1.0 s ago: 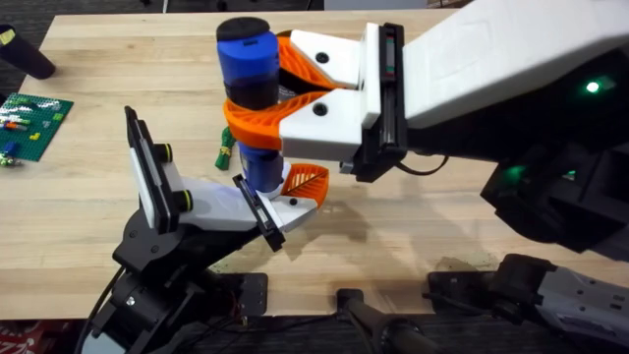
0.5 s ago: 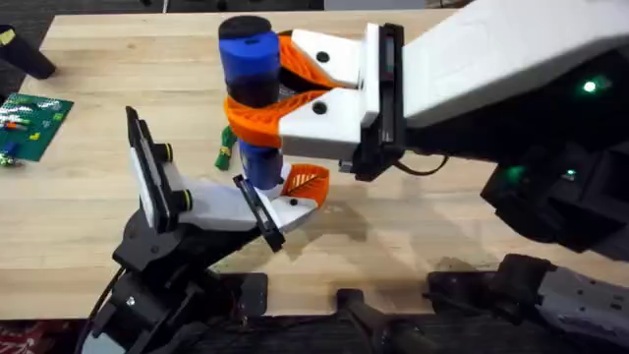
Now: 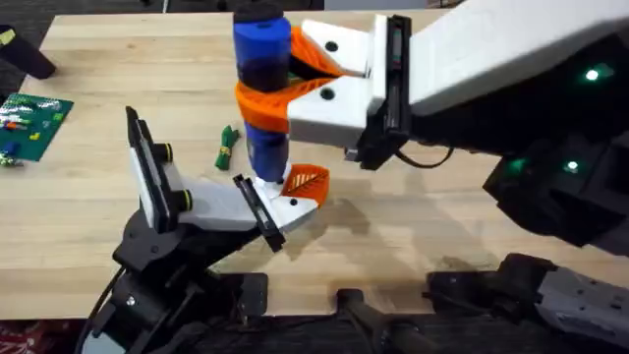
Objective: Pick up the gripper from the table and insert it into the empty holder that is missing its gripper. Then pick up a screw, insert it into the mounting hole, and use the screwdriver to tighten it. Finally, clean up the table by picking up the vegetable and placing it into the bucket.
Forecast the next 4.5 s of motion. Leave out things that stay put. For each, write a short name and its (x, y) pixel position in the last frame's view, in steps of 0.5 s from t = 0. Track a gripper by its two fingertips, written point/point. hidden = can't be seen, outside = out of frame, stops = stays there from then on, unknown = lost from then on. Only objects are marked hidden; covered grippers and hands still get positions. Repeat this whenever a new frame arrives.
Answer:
blue electric screwdriver: (264, 89) (258, 81) (251, 85) (245, 89) (240, 88) (237, 78) (247, 76) (255, 77) stops
robot's right gripper: (241, 65)/(242, 62) (231, 56)/(233, 53) (230, 61)/(230, 57) (214, 64)/(214, 60) (211, 72)/(212, 68) (203, 54)/(203, 49) (221, 42)/(222, 38) (224, 50)/(225, 47) stops

